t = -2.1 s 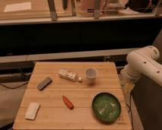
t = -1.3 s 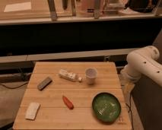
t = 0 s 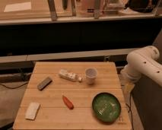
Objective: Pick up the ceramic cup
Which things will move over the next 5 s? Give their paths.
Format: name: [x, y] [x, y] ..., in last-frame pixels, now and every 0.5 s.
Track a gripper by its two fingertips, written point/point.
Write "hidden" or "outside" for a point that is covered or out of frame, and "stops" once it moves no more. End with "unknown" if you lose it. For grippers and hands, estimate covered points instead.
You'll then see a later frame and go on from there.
robot's right gripper: [125, 94]/[121, 76] [125, 94]/[121, 76] [123, 88]/[118, 70] [121, 84]/[115, 67] [117, 81]/[110, 64] [113, 80]/[105, 63] [110, 80]/[101, 64] [108, 80]/[98, 66] [106, 82]/[96, 68] [105, 82]/[94, 69] [104, 82]/[93, 70]

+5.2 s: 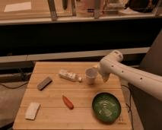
robot's right gripper: [104, 82]/[93, 70] [104, 83]/[92, 71] [103, 83]/[92, 71] [102, 83]/[91, 71] [102, 83]/[91, 72] stops

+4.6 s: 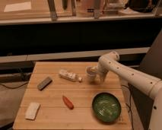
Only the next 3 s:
gray ceramic cup: [92, 74] [91, 74] [92, 74] [93, 73] [93, 72] [93, 71] [92, 70]
robot's right gripper: [101, 83]/[90, 72] [101, 83]/[91, 73] [99, 82]/[92, 74] [98, 80]/[93, 76] [96, 78]/[95, 77] [96, 76]/[95, 75] [95, 75]/[94, 74]

